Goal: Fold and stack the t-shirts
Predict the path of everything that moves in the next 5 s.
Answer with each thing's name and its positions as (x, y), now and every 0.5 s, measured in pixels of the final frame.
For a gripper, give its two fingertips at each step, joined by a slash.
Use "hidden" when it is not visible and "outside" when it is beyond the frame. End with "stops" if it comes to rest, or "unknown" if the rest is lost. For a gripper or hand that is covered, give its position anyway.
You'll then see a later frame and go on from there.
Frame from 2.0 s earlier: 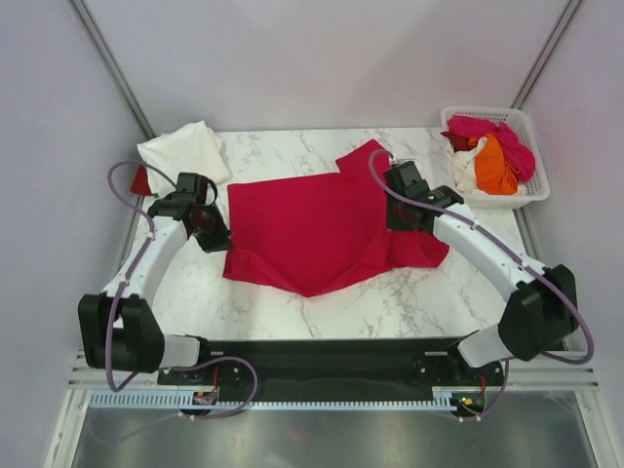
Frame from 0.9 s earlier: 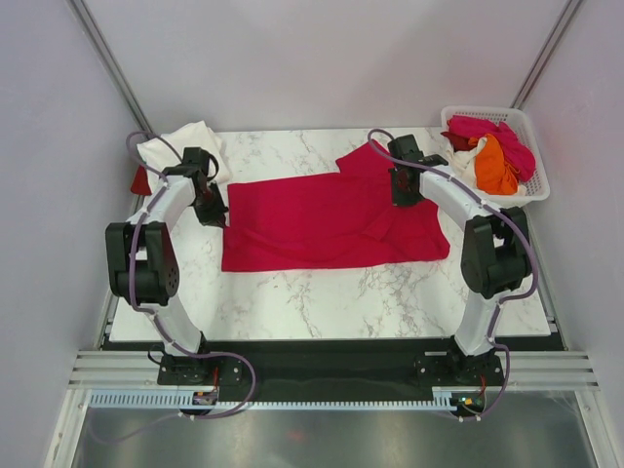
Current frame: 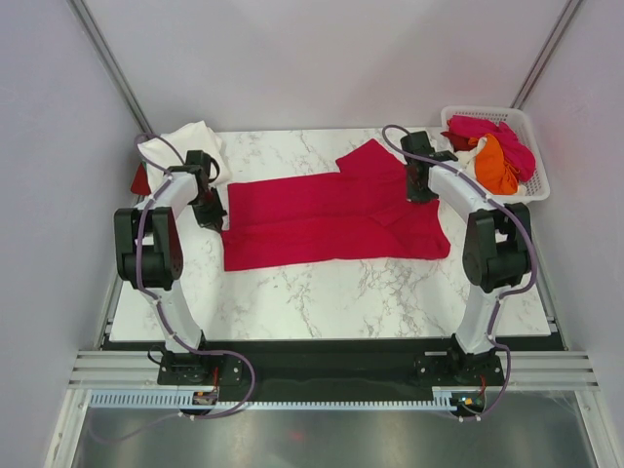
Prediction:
crimson t-shirt: (336, 213) (336, 213) (336, 213) (336, 213) (336, 213) (334, 225) (334, 236) (334, 238) (334, 232) (333, 228) (333, 226)
robot's left gripper: (220, 231)/(220, 231) (205, 224)/(229, 217) (214, 258)/(240, 247) (225, 270)/(247, 256) (236, 262)/(236, 262) (211, 261)/(211, 261) (205, 275)/(228, 256) (223, 266)/(243, 252) (229, 270)/(246, 256) (229, 254)/(246, 239) (210, 230)/(235, 220)
robot's right gripper: (422, 202)/(422, 202) (414, 196)/(442, 197) (424, 231)/(454, 243) (427, 242)/(447, 256) (436, 252)/(436, 252) (448, 252)/(448, 252) (437, 256)/(458, 277) (399, 235)/(417, 245) (397, 236)/(415, 246) (401, 223)/(422, 234) (386, 148)/(411, 157)

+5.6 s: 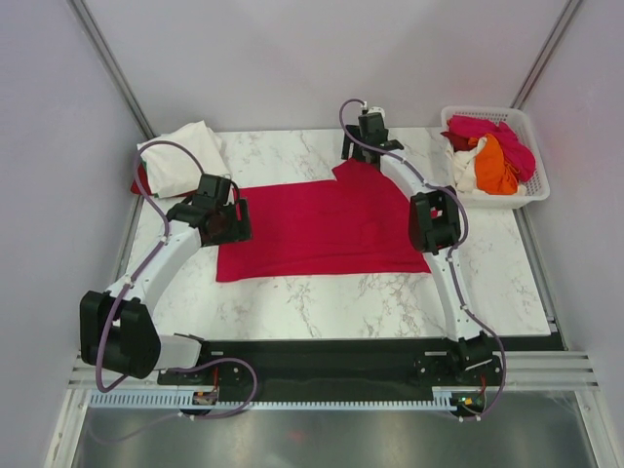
crimson t-shirt: (332, 223) (332, 223) (333, 221) (336, 223) (338, 223) (338, 223) (338, 223) (338, 223) (335, 227) (334, 238) (335, 243)
robot's left gripper: (222, 241)/(248, 237) (222, 242)/(248, 238) (222, 241)/(249, 237) (238, 184)/(259, 181) (223, 193)/(241, 191) (225, 192)/(239, 188) (235, 189)/(235, 189) (232, 184)/(232, 184) (226, 198)/(226, 198) (226, 209)/(226, 209) (227, 208)/(227, 208)
robot's right gripper: (348, 153)/(371, 155) (360, 150)/(379, 153) (370, 153)/(370, 153) (396, 165)/(396, 165) (399, 165)/(399, 165) (395, 165)/(395, 165) (391, 163)/(391, 163) (394, 143)/(394, 143) (401, 172)/(401, 172) (416, 198)/(416, 198) (427, 226)/(427, 226)

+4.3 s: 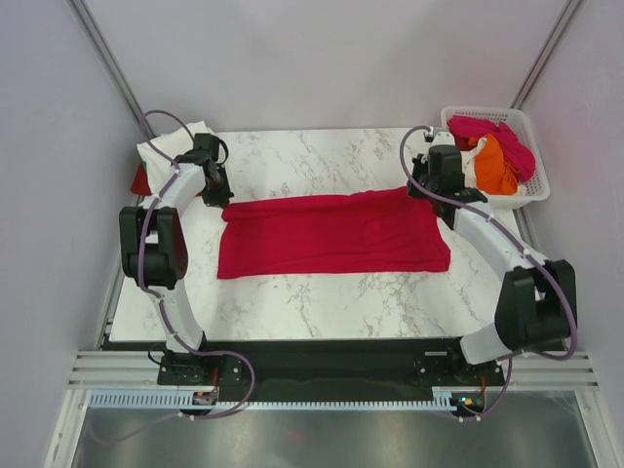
robot's left gripper: (226, 206)/(226, 206) (227, 207)/(227, 207) (207, 223)/(232, 218) (211, 203)/(236, 197) (230, 227)/(252, 222) (244, 224)/(244, 224) (213, 226)/(235, 221) (207, 233)/(232, 227) (215, 253)/(233, 247) (226, 255)/(226, 255) (225, 209)/(225, 209)
robot's right gripper: (411, 182)/(411, 182) (420, 219)/(420, 219) (428, 232)/(446, 237) (417, 238)/(447, 248) (392, 236)/(418, 243) (391, 234)/(417, 241) (392, 241)/(418, 248) stops

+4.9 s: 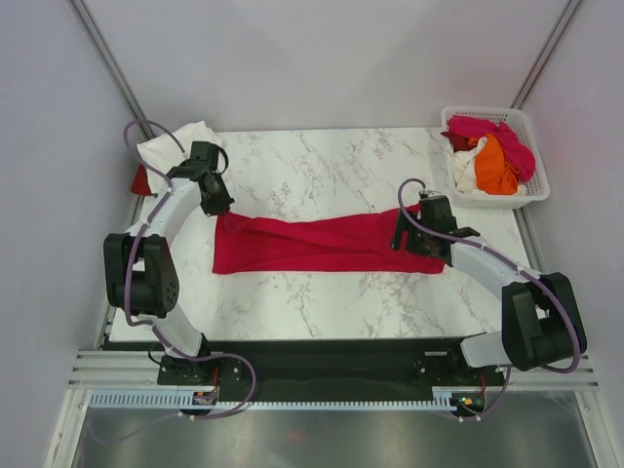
crimson t-shirt: (333, 244) (328, 241) (325, 240) (325, 240) (325, 236) (313, 231) (308, 229) (311, 230) (326, 231) (340, 232) (340, 232)
robot's left gripper: (225, 212)/(225, 212) (221, 197)/(221, 197) (187, 207)/(208, 195) (228, 218)/(247, 211) (234, 243)/(249, 235) (287, 317)/(307, 315) (298, 252)/(323, 248) (242, 232)/(268, 226) (240, 247)/(265, 242) (252, 292)/(273, 286) (275, 320)/(294, 320)
robot's right gripper: (392, 244)/(418, 249) (392, 245)/(419, 250) (392, 245)/(419, 250) (387, 239)/(413, 245) (370, 205)/(394, 212) (324, 146)/(338, 155) (335, 131)/(351, 140) (273, 231)/(286, 233) (304, 258)/(324, 259) (328, 237)/(356, 234) (364, 294)/(390, 294)

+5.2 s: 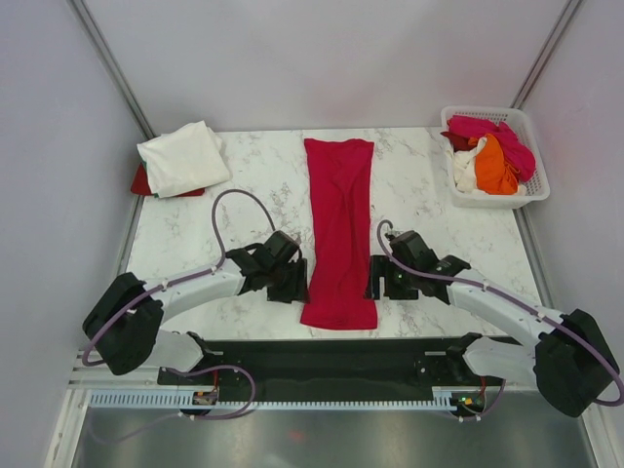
crimson t-shirt: (340, 232) (340, 232) (340, 232) (340, 232) (340, 232) (339, 234) (324, 232) stops
robot's left gripper: (292, 300)/(309, 299) (281, 185)/(295, 179) (303, 160)/(314, 155) (315, 164)/(315, 164) (312, 164)/(312, 164) (306, 163)/(306, 163) (292, 162)/(292, 162) (265, 134)/(284, 123) (262, 230)/(282, 220) (285, 296)/(309, 293) (286, 314)/(311, 315)
robot's right gripper: (364, 296)/(388, 296) (328, 286)/(349, 279) (294, 301)/(313, 290) (298, 301)/(322, 289) (306, 314)/(308, 314) (308, 325)/(308, 325) (306, 354)/(329, 335) (328, 260)/(361, 254) (340, 249)/(363, 247) (349, 276)/(371, 275) (351, 281)/(373, 280)

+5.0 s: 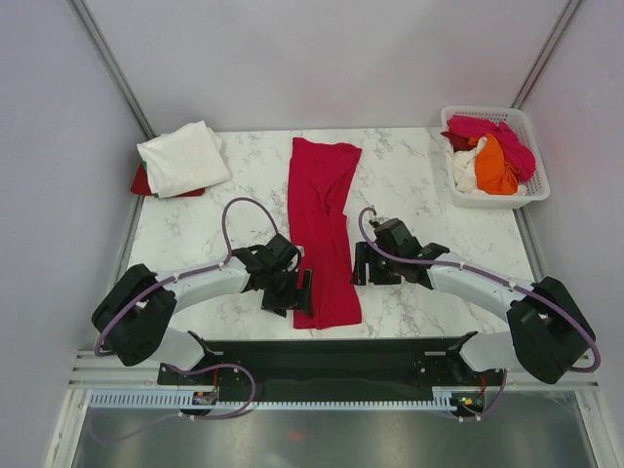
crimson t-shirt: (323, 230) (323, 230) (323, 230) (323, 230) (323, 230) (323, 230) (323, 230) (323, 230) (321, 233) (320, 227) (320, 215)
robot's left gripper: (286, 314)/(311, 315) (279, 321)/(302, 325) (271, 332)/(293, 336) (278, 282)/(302, 286) (241, 229)/(260, 236) (269, 307)/(293, 302) (290, 309)/(306, 304) (297, 310)/(297, 310) (288, 310)/(288, 310) (284, 299)/(284, 299) (282, 249)/(282, 249)
robot's right gripper: (351, 281)/(373, 280) (354, 288)/(375, 288) (349, 312)/(368, 313) (349, 307)/(370, 307) (353, 302)/(375, 301) (353, 303)/(375, 303) (353, 304)/(375, 304) (346, 317)/(358, 317) (354, 317)/(354, 317) (349, 309)/(349, 309) (349, 249)/(349, 249)

